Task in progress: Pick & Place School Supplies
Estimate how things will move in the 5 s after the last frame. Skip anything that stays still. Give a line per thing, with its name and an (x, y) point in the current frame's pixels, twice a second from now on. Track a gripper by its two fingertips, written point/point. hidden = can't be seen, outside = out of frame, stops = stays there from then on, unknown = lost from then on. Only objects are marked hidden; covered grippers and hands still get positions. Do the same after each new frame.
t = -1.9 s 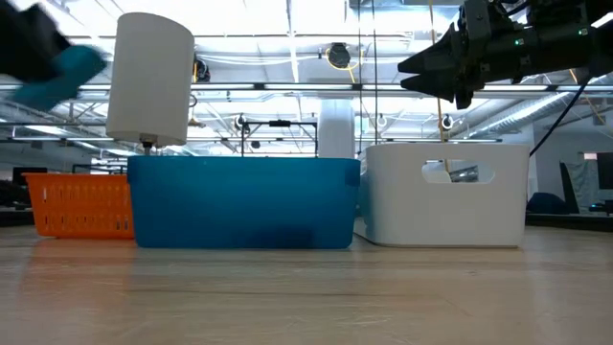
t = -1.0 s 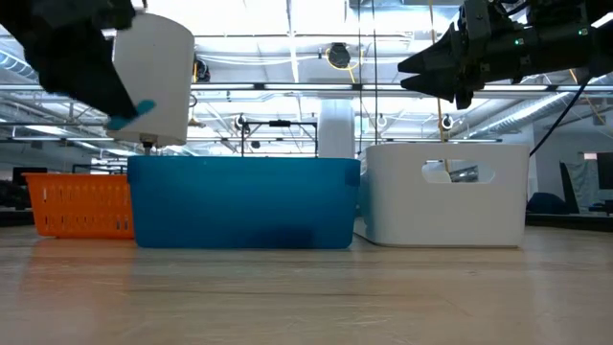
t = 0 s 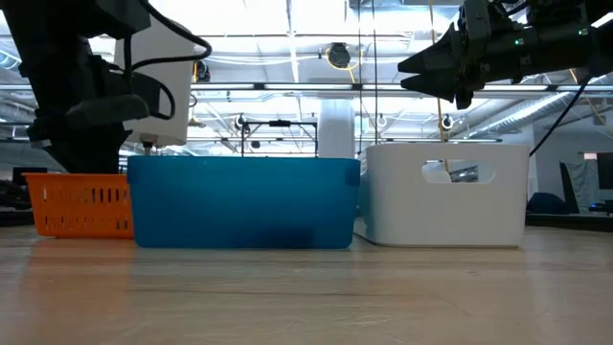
robot's left gripper: (105, 199)/(111, 201) (99, 200)/(110, 202) (80, 194)/(82, 192) (93, 163)/(94, 153) outside outside outside outside outside outside outside

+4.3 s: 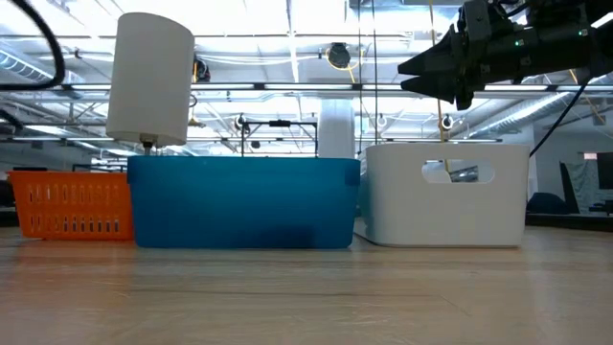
teal marker: hidden hidden hidden hidden (70, 118) (114, 129) hidden hidden hidden hidden hidden
robot's left gripper: outside outside outside outside outside (107, 143)/(115, 137) (137, 158)/(146, 154) (124, 201)/(133, 201) (115, 200)/(133, 199) (57, 151)/(68, 124) outside

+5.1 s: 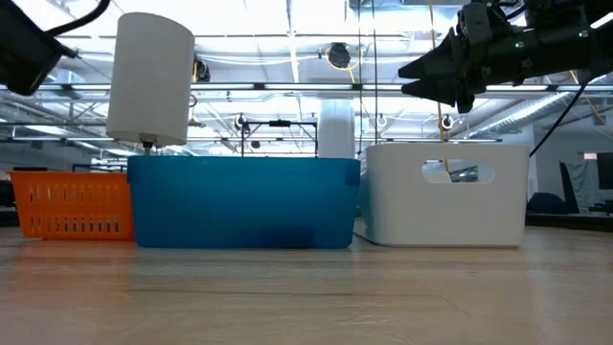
teal marker: hidden hidden hidden hidden (3, 189) (57, 104) (99, 141) (125, 163) hidden hidden hidden
robot's left gripper: outside outside outside outside outside (38, 117)/(43, 104) (98, 150)/(105, 145) (115, 186)/(121, 182) (114, 200)/(120, 197) (103, 202)/(120, 194) (157, 122)/(168, 92)

